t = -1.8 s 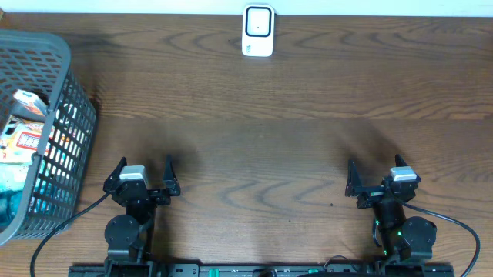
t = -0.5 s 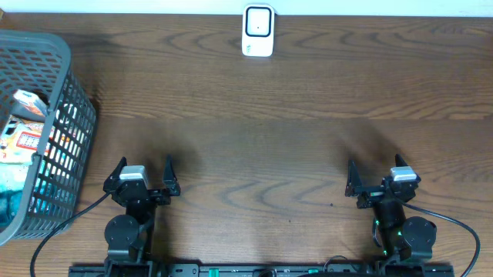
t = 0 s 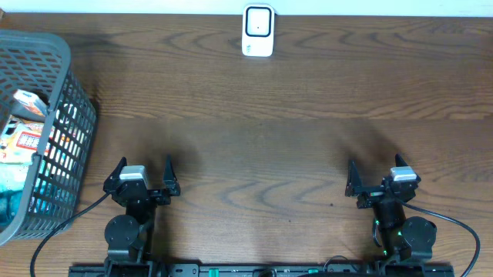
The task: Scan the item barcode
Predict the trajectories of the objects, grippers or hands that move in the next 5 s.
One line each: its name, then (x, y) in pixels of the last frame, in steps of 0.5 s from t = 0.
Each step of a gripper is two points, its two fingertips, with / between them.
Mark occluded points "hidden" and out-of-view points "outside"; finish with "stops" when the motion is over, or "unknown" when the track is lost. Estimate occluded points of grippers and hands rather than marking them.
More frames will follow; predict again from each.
robot's left gripper: (127, 158)/(168, 157) (127, 158)/(168, 157) (127, 158)/(168, 157) (129, 155)/(170, 154) (115, 143)/(157, 142) (118, 70)/(165, 74) (130, 62)/(174, 64) (141, 85)/(182, 84) (141, 82)/(181, 78) (33, 102)/(73, 75) outside/(16, 92)

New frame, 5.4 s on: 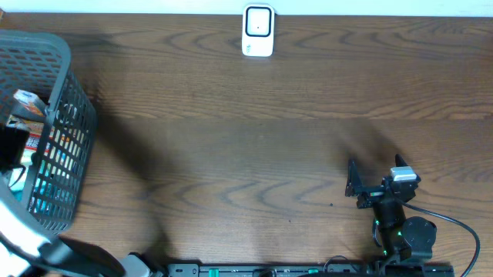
teal mouthwash bottle: (15, 205) hidden hidden hidden (11, 144) (90, 86) (196, 104) (209, 125) stops
robot's left gripper: (7, 186)/(22, 144) (24, 215)/(31, 176) (45, 216)/(50, 188) (41, 210)/(44, 187) outside (110, 77)/(127, 61) (197, 123)/(218, 122) (194, 130)/(226, 131) (119, 62)/(164, 53) outside (17, 199)/(23, 161)

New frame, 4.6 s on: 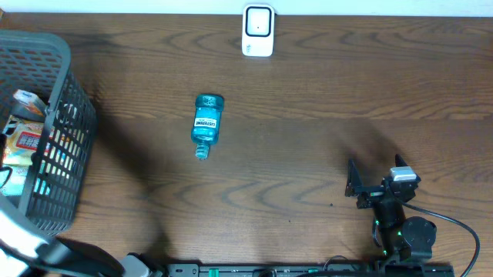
light blue wipes pack: (19, 181) (19, 181) (18, 176) (12, 153) (92, 96) (202, 93) (241, 125) stops
robot's left gripper: outside (21, 200)/(28, 163) (27, 194)/(32, 177) (16, 170)/(19, 152) (85, 82)/(98, 70) (223, 101)/(241, 99) (229, 128)/(250, 127) (123, 58)/(168, 43) outside/(6, 102) (33, 163)/(48, 129) (47, 152)/(49, 146)

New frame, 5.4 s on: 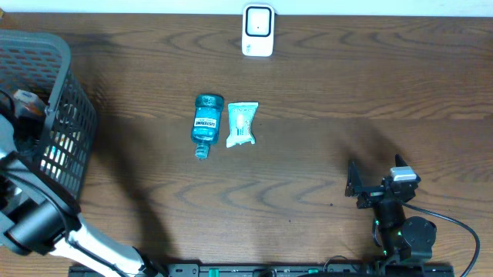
yellow snack bag: (34, 145) (34, 78) (161, 62) (267, 90) (271, 112) (275, 130) stops
small dark green box with white ring: (66, 115) (66, 115) (66, 115) (66, 115) (66, 115) (66, 115) (66, 115) (66, 115) (65, 116) (62, 125) (58, 133)
robot's left gripper: (43, 148)/(44, 146) outside (196, 53)/(198, 52) (273, 112)/(275, 112) (261, 126)/(296, 126) (88, 48)/(132, 23) (10, 115)/(29, 75) (53, 127)/(65, 94) (63, 140)/(78, 109) (57, 151)/(77, 122) (48, 142)/(73, 116)

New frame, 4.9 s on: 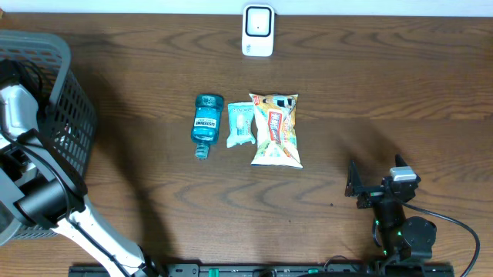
small dark green box with white ring: (59, 132) (55, 136) (54, 137) hidden hidden (310, 131) (313, 145) stops
robot's left gripper: (50, 144)/(73, 117) (53, 141)/(74, 125) (47, 140)/(65, 125) (12, 79)/(30, 55) (242, 69)/(267, 67) (306, 139)/(327, 144) (254, 62)/(296, 70) outside/(29, 42) outside/(23, 87) (21, 119)/(42, 89) (34, 110)/(36, 108)

